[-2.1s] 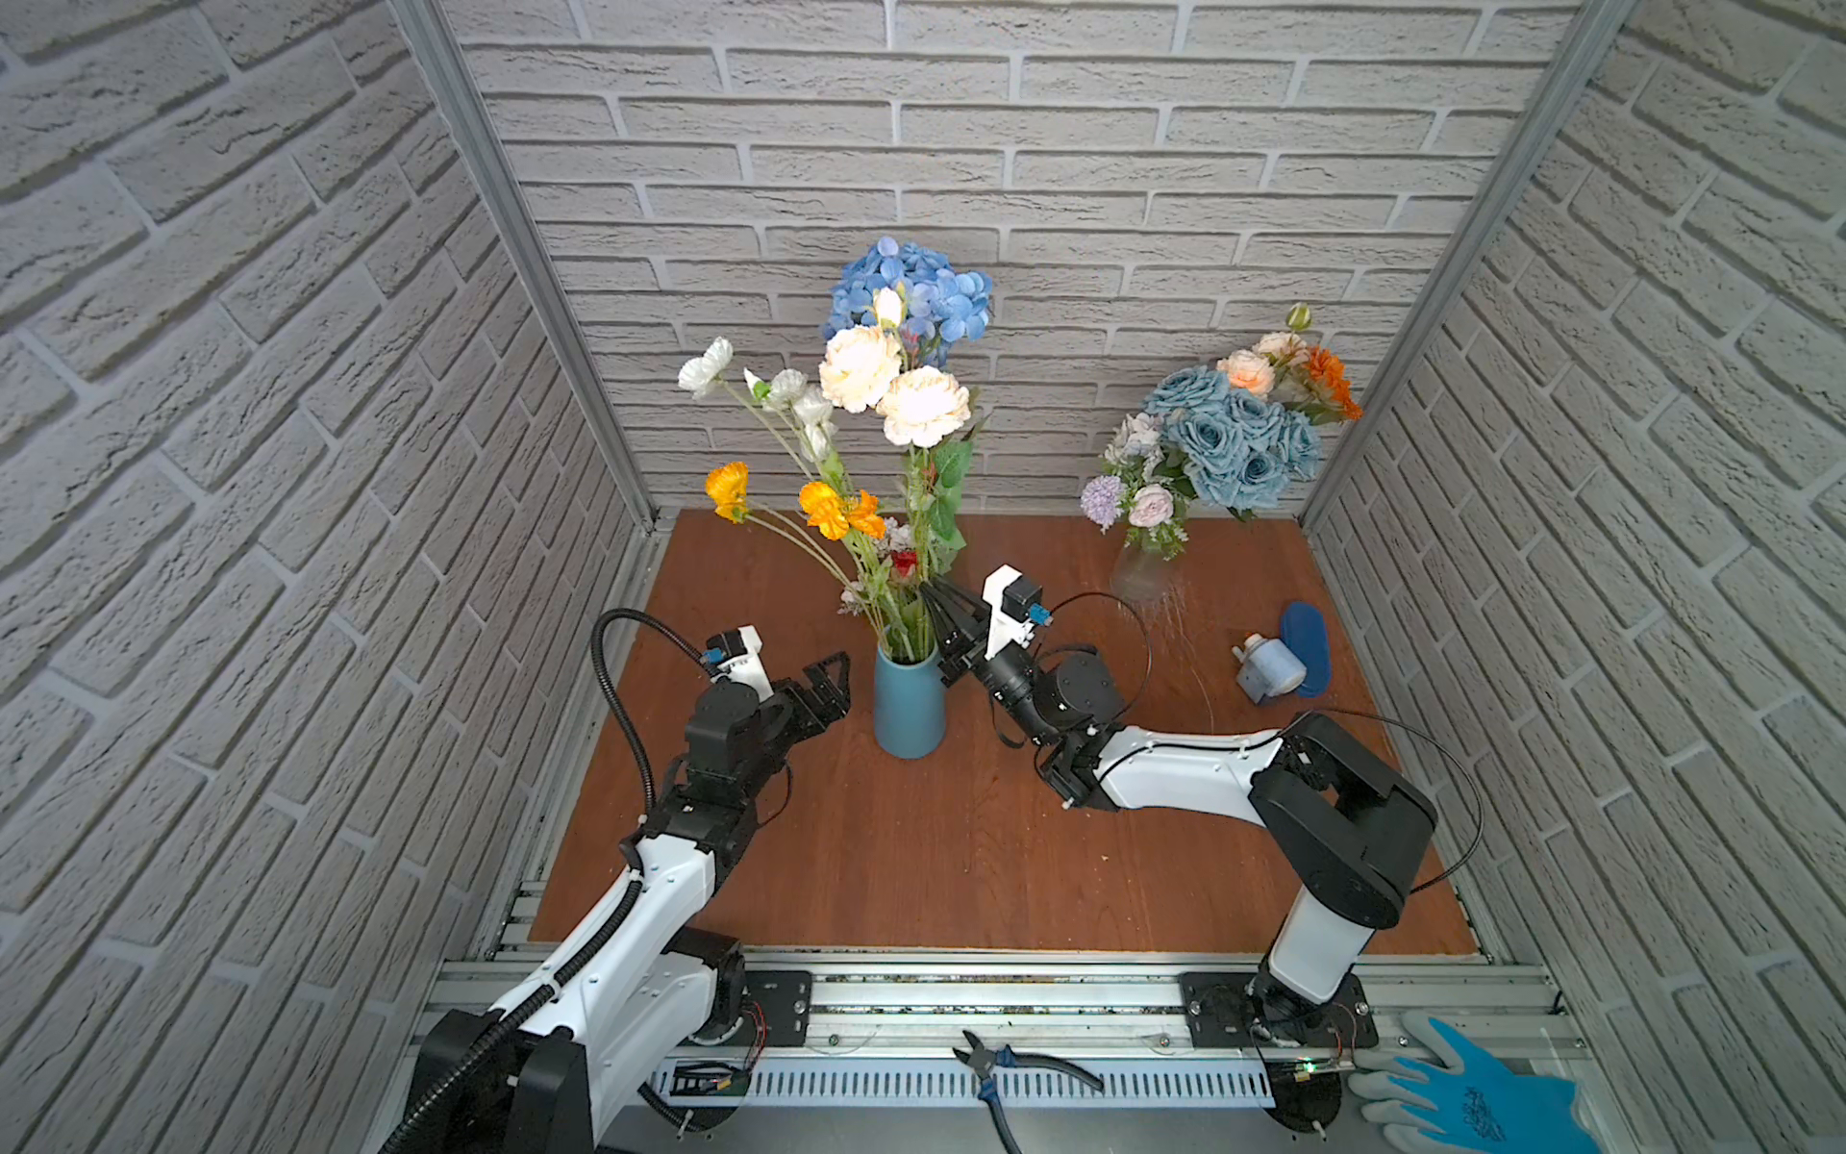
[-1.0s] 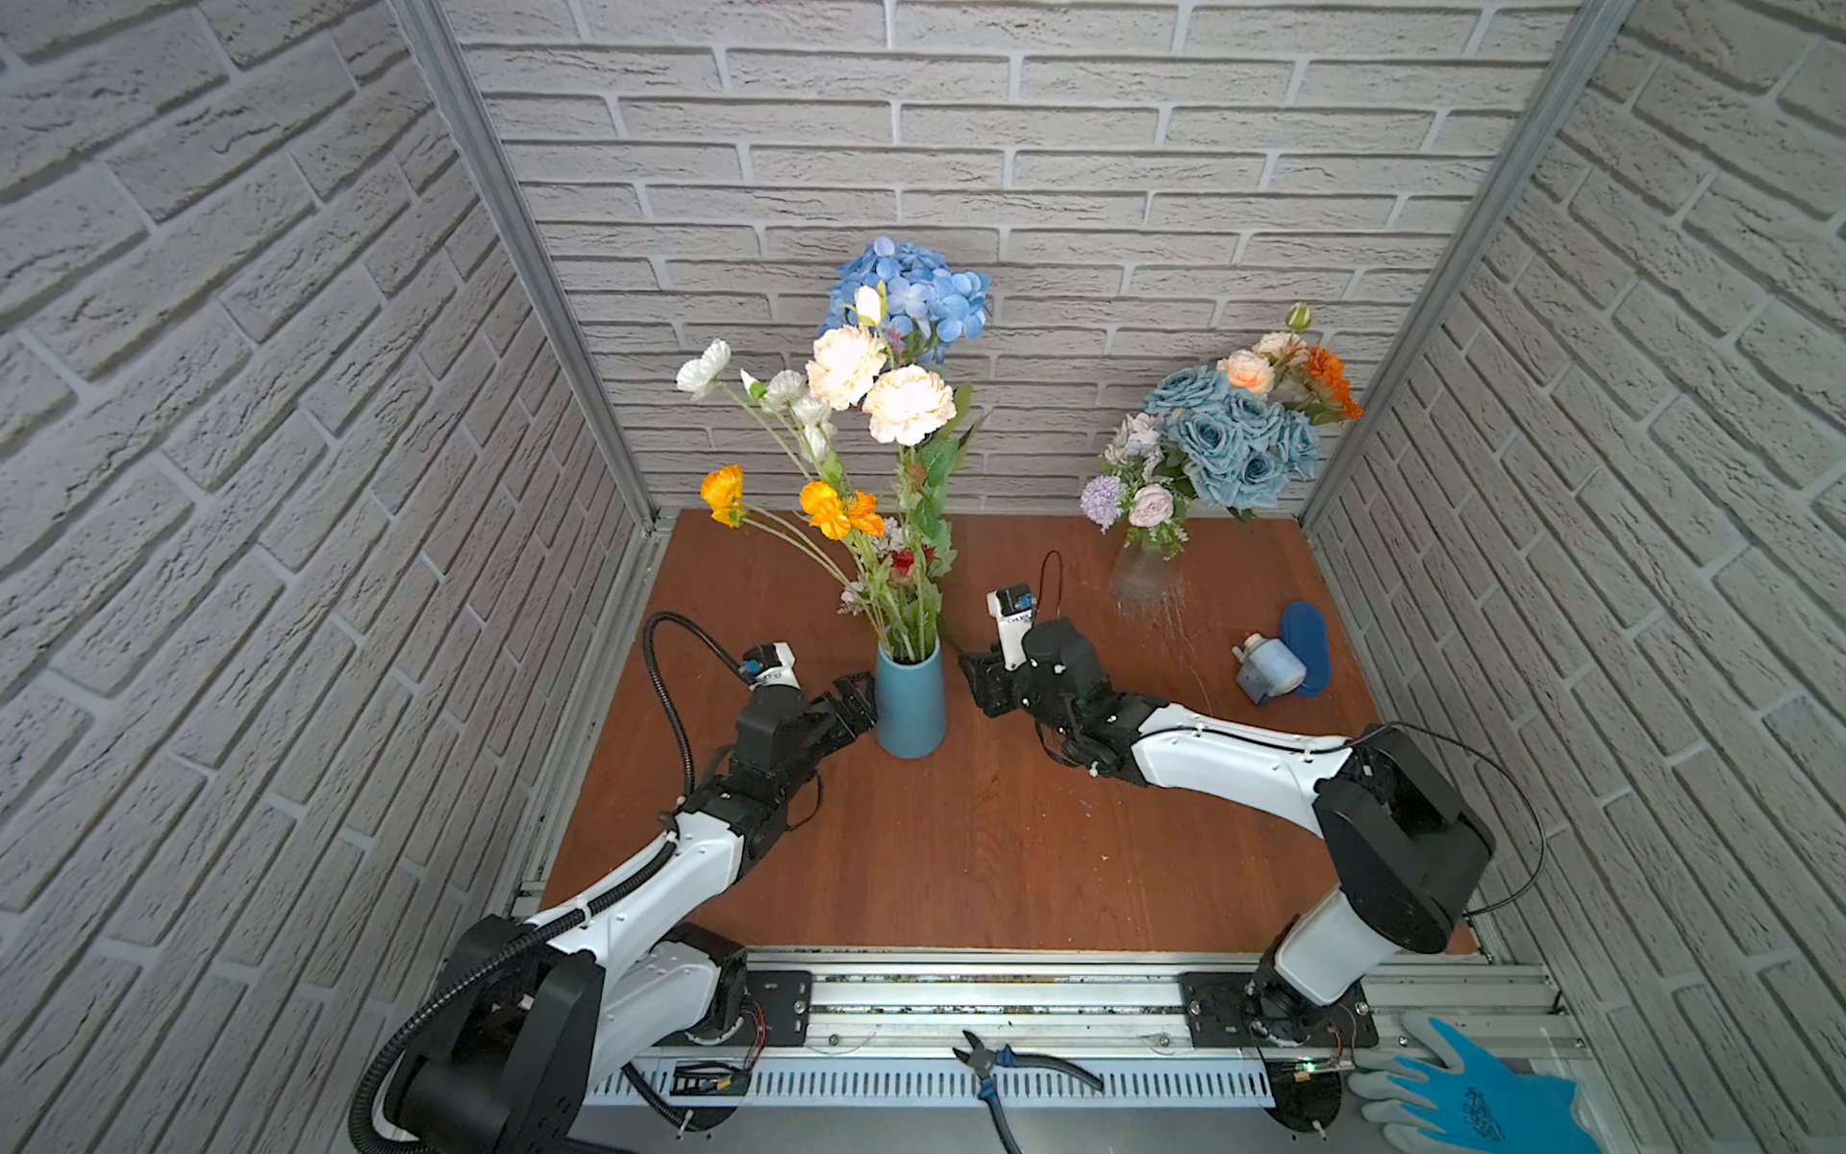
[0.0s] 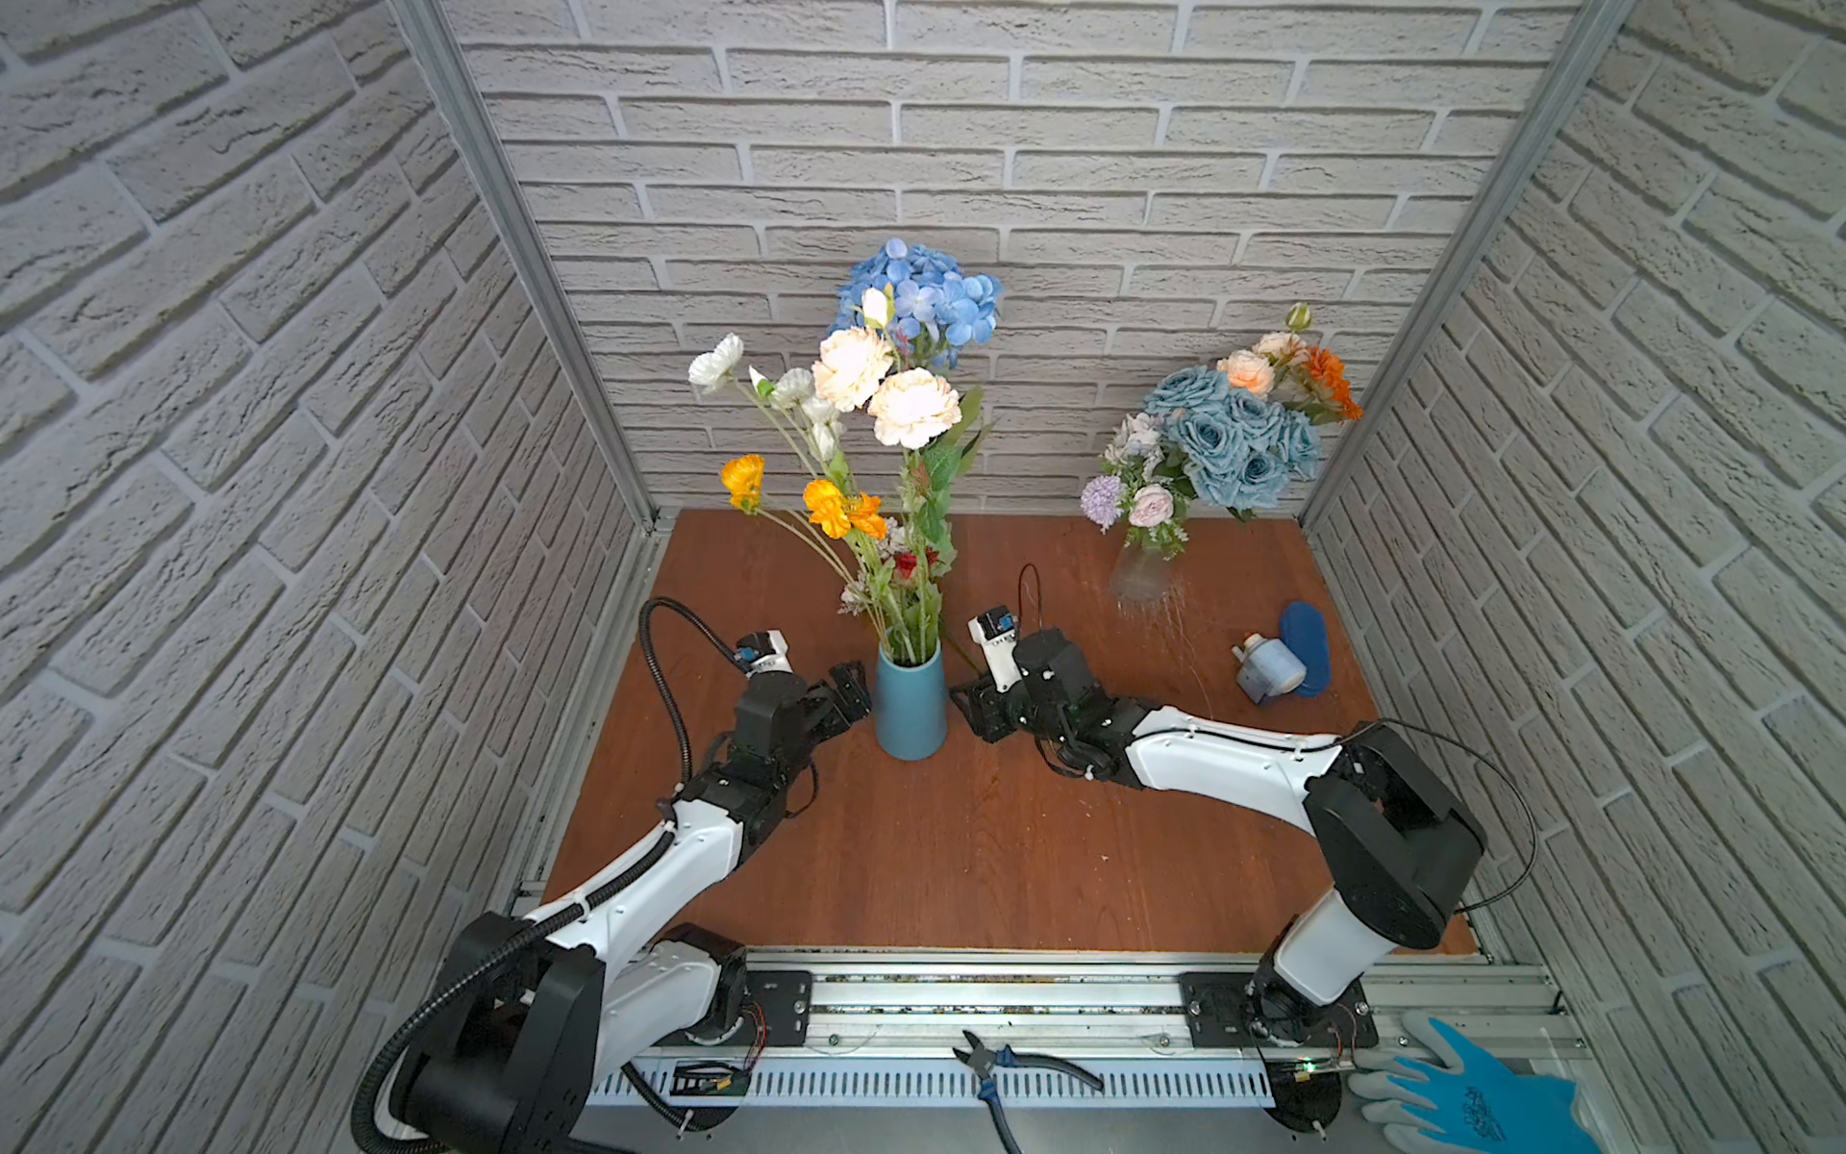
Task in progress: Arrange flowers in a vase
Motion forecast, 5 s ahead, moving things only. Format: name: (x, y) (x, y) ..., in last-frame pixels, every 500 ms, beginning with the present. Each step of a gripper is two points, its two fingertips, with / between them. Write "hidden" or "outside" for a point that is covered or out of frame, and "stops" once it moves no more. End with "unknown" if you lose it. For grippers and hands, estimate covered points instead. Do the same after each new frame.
lilac and white bouquet: (897, 568) (897, 568) (897, 568) (912, 572) (957, 560) (1023, 508) (1012, 499) (956, 520) (925, 528) (893, 535) (882, 538)
cream peony stem: (900, 444) (891, 439) (886, 436) (886, 436) (886, 436) (886, 436) (884, 435) (877, 432) stops
robot's left gripper: (802, 694)/(859, 666) (779, 673)/(836, 646) (784, 663)/(841, 638) (778, 661)/(835, 636) (787, 658)/(843, 637) (812, 669)/(860, 661) (835, 677)/(876, 679) (856, 686)/(898, 700) stops
robot's right gripper: (952, 691)/(980, 678) (955, 634)/(982, 621) (935, 636)/(957, 623) (945, 633)/(947, 632) (993, 620)/(997, 619) (1058, 590)/(1062, 589) (1010, 612)/(1014, 610) (945, 614)/(949, 610) (899, 612)/(903, 608) stops

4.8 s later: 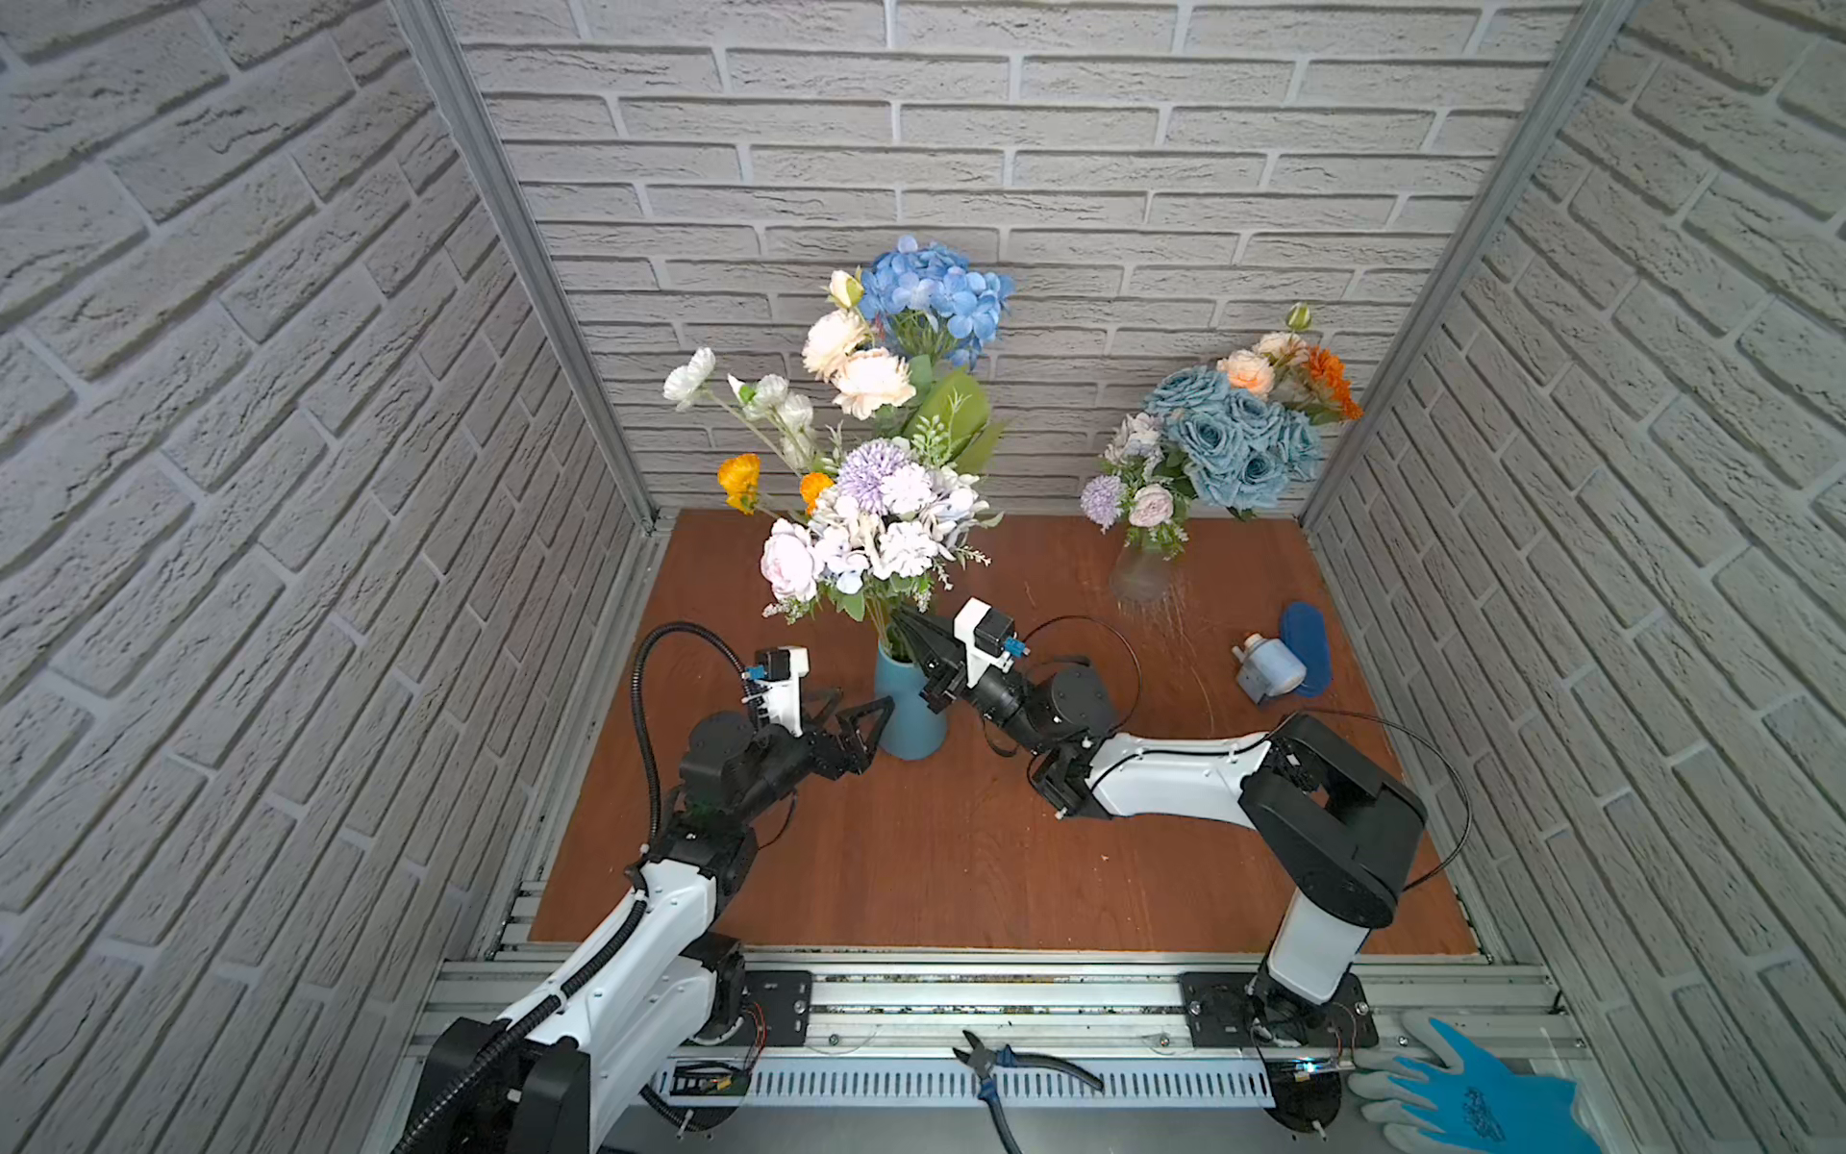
lilac and white bouquet: (877, 539) (888, 537) (883, 563) (899, 605) (905, 628) (910, 625) (913, 624) (921, 623) (923, 622) (931, 606) (953, 567)
cream peony stem: (868, 421) (871, 424) (871, 424) (871, 424) (871, 424) (871, 424) (871, 424) (871, 424) (871, 424) (884, 415) (932, 393)
blue hydrangea stem: (932, 375) (937, 378) (937, 378) (941, 378) (943, 378) (943, 378) (943, 378) (943, 378) (940, 378) (946, 376) (982, 378)
orange poppy stem: (816, 522) (819, 525) (816, 525) (819, 526) (819, 528) (819, 528) (819, 528) (819, 528) (819, 528) (832, 513) (874, 472)
white flower stem: (773, 441) (770, 447) (773, 444) (771, 445) (767, 447) (767, 447) (767, 447) (767, 447) (767, 447) (783, 433) (844, 394)
robot's left gripper: (843, 692)/(892, 705) (844, 695)/(892, 707) (844, 696)/(892, 708) (844, 695)/(893, 705) (849, 693)/(899, 704) (854, 700)/(908, 714) (863, 702)/(923, 719) (872, 675)/(935, 700) (882, 659)/(946, 687) (888, 651)/(946, 675) (909, 619)/(966, 640)
robot's right gripper: (895, 610)/(899, 605) (899, 602)/(902, 597) (902, 624)/(905, 620) (916, 655)/(921, 649) (926, 673)/(942, 656) (965, 685)/(1010, 650) (999, 681)/(1064, 650) (999, 686)/(1064, 654) (994, 689)/(1057, 655) (992, 694)/(1055, 660) (1006, 684)/(1071, 652)

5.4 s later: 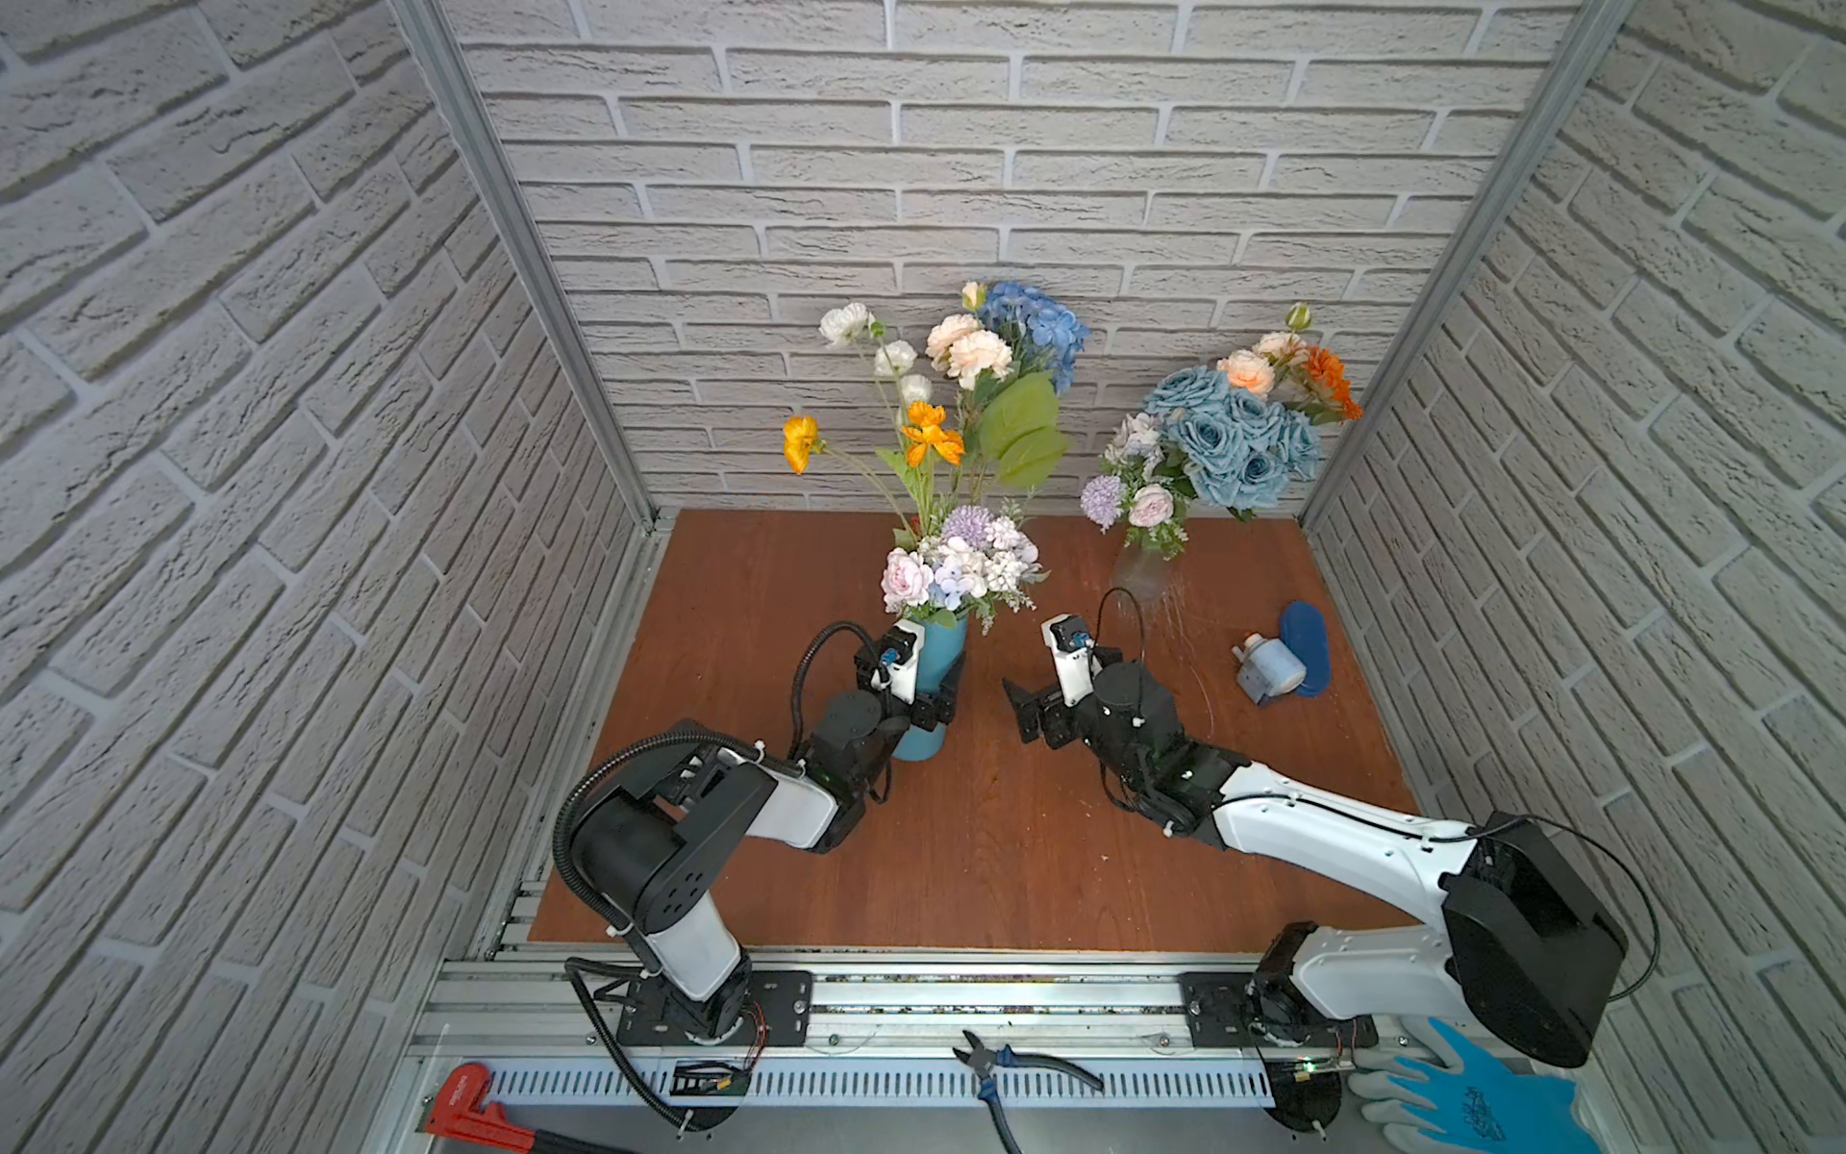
cream peony stem: (966, 404) (985, 415) (1003, 424) (1001, 424) (996, 424) (995, 424) (981, 418) (967, 411) (951, 405) (948, 404) (980, 412)
blue hydrangea stem: (1015, 401) (1034, 412) (1052, 426) (1047, 427) (1042, 427) (1041, 427) (1029, 416) (1016, 404) (1002, 395) (1000, 392) (1046, 393)
white flower stem: (897, 392) (919, 398) (939, 406) (940, 409) (935, 410) (934, 410) (921, 410) (907, 410) (890, 410) (887, 406) (908, 401)
robot's left gripper: (907, 631)/(965, 656) (914, 638)/(971, 666) (919, 643)/(975, 672) (917, 644)/(974, 672) (917, 644)/(973, 672) (917, 643)/(973, 671) (916, 642)/(980, 674) (874, 650)/(943, 674) (861, 650)/(932, 670) (896, 683)/(959, 709) (915, 701)/(971, 725)
robot's right gripper: (1007, 681)/(1072, 650) (968, 648)/(1024, 623) (948, 659)/(995, 639) (933, 643)/(967, 631) (921, 640)/(951, 628) (922, 641)/(949, 628) (926, 644)/(956, 630) (930, 637)/(965, 615) (933, 626)/(969, 602) (934, 632)/(970, 606) (945, 652)/(984, 621)

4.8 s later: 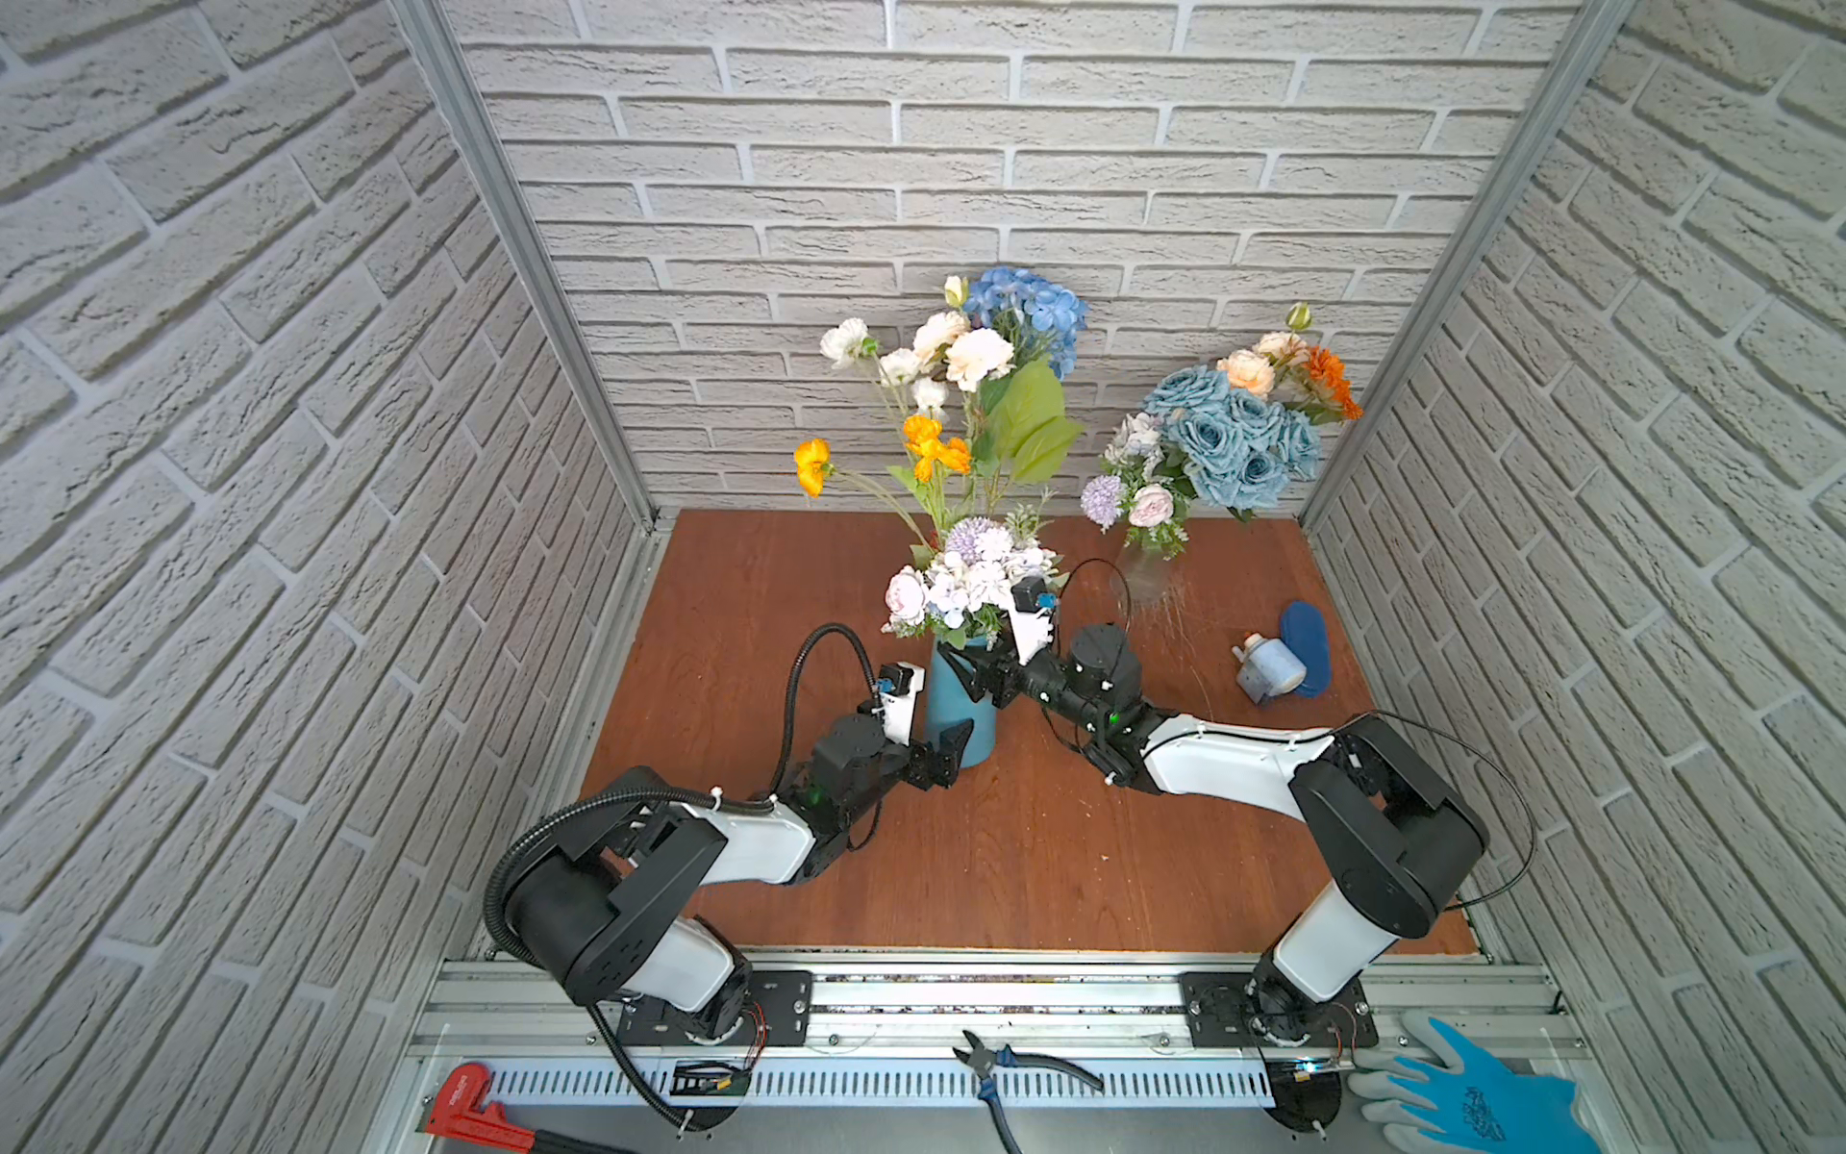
teal vase: (963, 698) (955, 713) (949, 687) (958, 639) (967, 592) (975, 564) (978, 557) stops
lilac and white bouquet: (969, 583) (975, 623) (966, 626) (975, 574) (985, 521) (976, 490) (972, 482) (989, 470) stops
cream peony stem: (963, 404) (1012, 427) (1010, 450) (1029, 402) (1049, 353) (1016, 319) (1001, 307) (1036, 298) (1059, 296) stops
blue hydrangea stem: (1021, 389) (1096, 401) (1105, 415) (1120, 380) (1136, 345) (1094, 303) (1076, 287) (1118, 299) stops
orange poppy stem: (903, 485) (917, 511) (903, 525) (926, 473) (950, 420) (930, 395) (920, 389) (951, 370) (964, 358) stops
white flower stem: (897, 401) (932, 401) (923, 407) (953, 361) (983, 315) (951, 294) (933, 288) (947, 285) stops
robot's left gripper: (911, 700)/(969, 724) (918, 705)/(973, 728) (923, 678)/(971, 694) (925, 635)/(971, 643) (939, 593)/(982, 597) (937, 576)/(980, 577) (936, 570)/(981, 569) (930, 561)/(979, 559) (919, 577)/(969, 575) (859, 571)/(917, 569) (728, 635)/(802, 626)
robot's right gripper: (939, 645)/(976, 616) (944, 670)/(986, 634) (940, 654)/(985, 617) (944, 595)/(990, 565) (964, 545)/(1010, 522) (954, 522)/(1000, 499) (951, 516)/(995, 494) (956, 533)/(1014, 504) (983, 572)/(1043, 542) (1046, 620)/(1111, 590) (1139, 684)/(1207, 668)

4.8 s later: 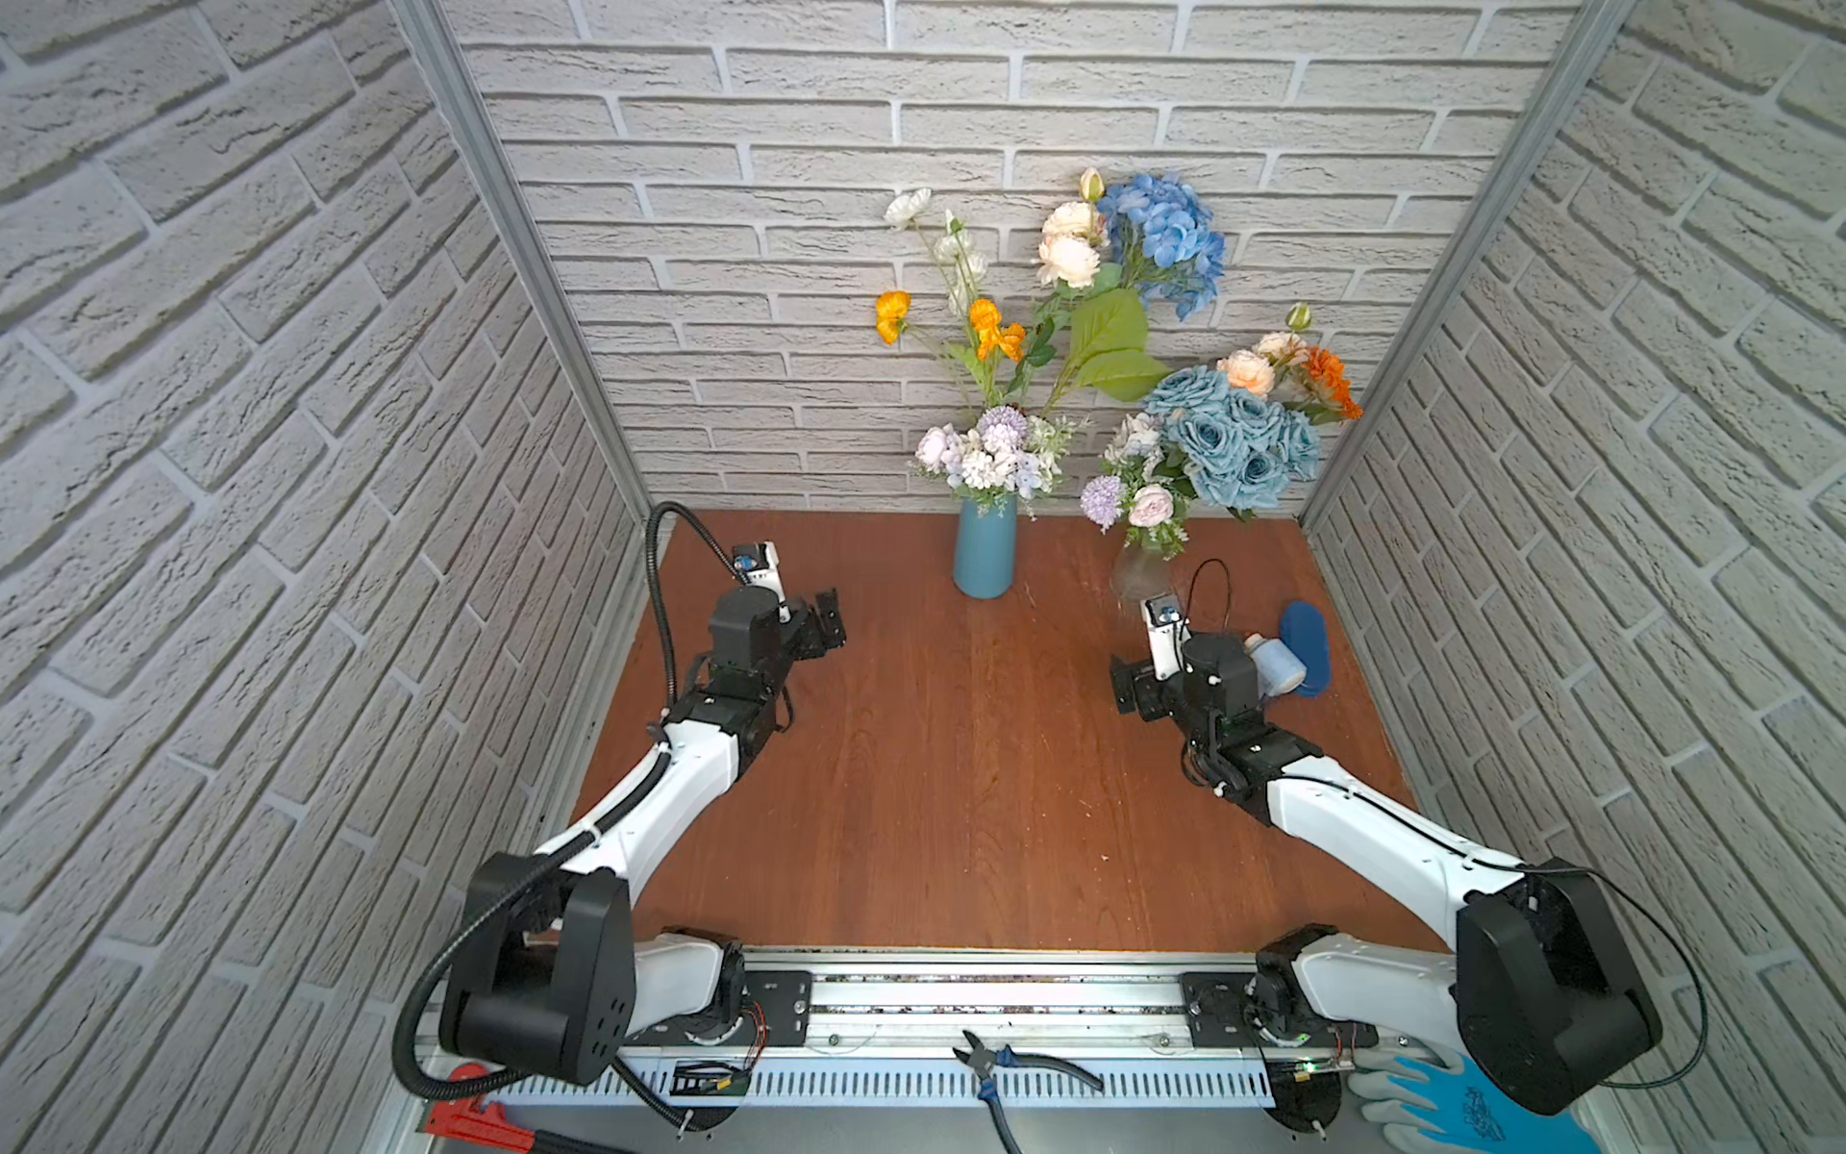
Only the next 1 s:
robot's left gripper: (768, 602)/(837, 592) (691, 677)/(765, 667) (699, 684)/(771, 681)
robot's right gripper: (1112, 659)/(1181, 637) (1160, 678)/(1227, 674) (1151, 674)/(1216, 668)

